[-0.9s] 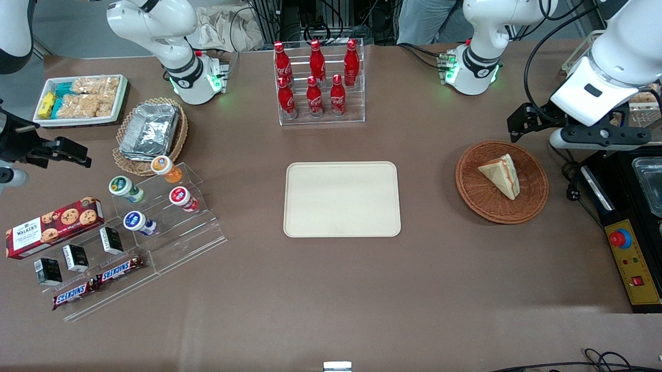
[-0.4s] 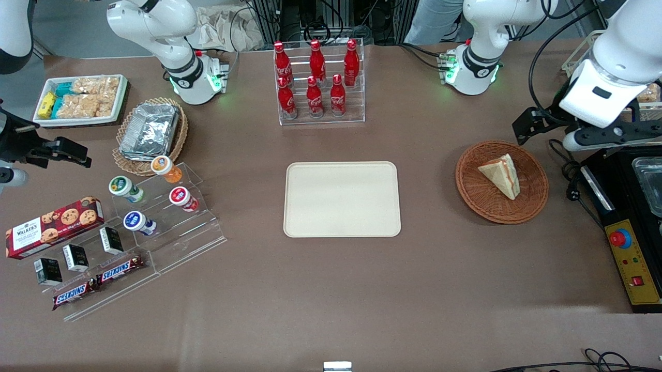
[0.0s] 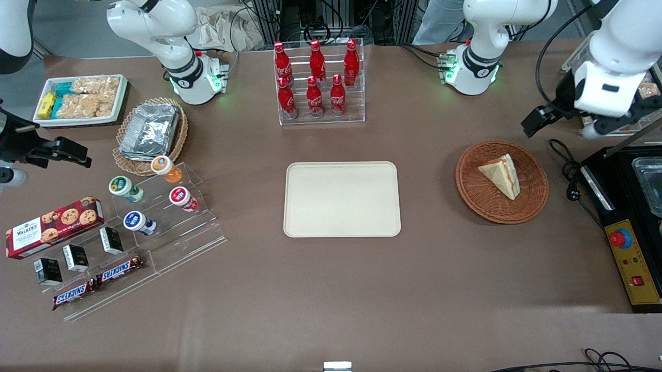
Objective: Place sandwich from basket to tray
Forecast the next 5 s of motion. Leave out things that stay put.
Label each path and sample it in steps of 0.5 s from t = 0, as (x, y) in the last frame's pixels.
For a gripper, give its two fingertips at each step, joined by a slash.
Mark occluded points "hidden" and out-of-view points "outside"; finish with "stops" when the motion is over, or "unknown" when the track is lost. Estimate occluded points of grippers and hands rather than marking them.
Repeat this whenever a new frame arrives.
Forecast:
triangular sandwich: (502, 175) (502, 175) (502, 175) (502, 175) (503, 178) (504, 178) (505, 178) (510, 170) (490, 143) (409, 171) (392, 187)
gripper: (529, 135)/(563, 119) (529, 120)/(556, 101) (512, 142)/(534, 124) (495, 162)/(514, 144) (499, 170)/(516, 151) (497, 171)/(515, 153) (493, 175)/(507, 161) (502, 166)/(510, 159) (486, 129)/(495, 126) (400, 151)/(409, 150) (384, 172)/(391, 172)

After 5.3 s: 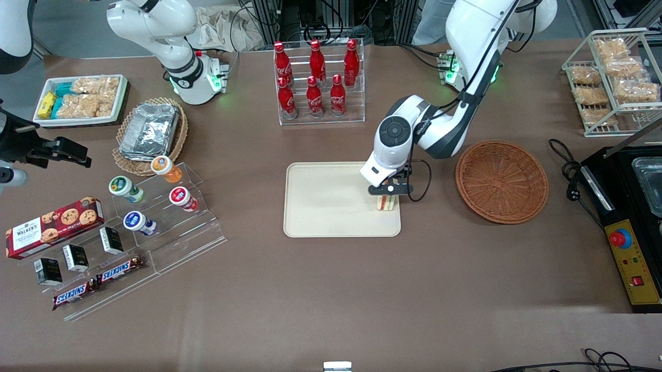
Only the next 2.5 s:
gripper: (383, 179)/(391, 179) (381, 185)/(391, 185) (365, 195)/(395, 193) (402, 190)/(441, 188) (511, 176)/(554, 175) (546, 150)/(588, 146)

